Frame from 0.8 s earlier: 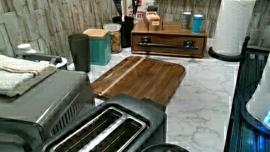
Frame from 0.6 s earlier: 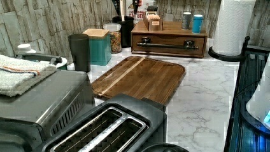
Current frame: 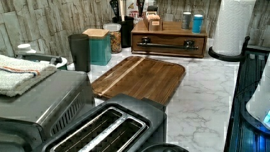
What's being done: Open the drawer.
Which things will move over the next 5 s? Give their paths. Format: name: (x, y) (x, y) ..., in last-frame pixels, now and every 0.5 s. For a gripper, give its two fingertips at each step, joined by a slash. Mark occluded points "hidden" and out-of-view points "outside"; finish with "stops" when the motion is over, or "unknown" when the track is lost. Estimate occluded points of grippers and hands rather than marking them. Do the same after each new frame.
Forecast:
black robot gripper: (118, 18)/(140, 17) (131, 34)/(144, 28) (147, 41)/(154, 34) (158, 42)/(162, 35) (160, 45)/(164, 38) (161, 49)/(165, 41) (160, 51)/(164, 43) (164, 55)/(167, 46) (165, 58)/(167, 49) (163, 58)/(167, 49) (161, 62)/(165, 53)

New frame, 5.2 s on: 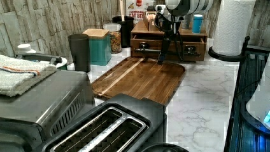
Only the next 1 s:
wooden drawer with black handle: (168, 48) (167, 51) (167, 54)
black robot gripper: (160, 64)/(164, 55) (155, 71)/(161, 61) (152, 76)/(158, 65)

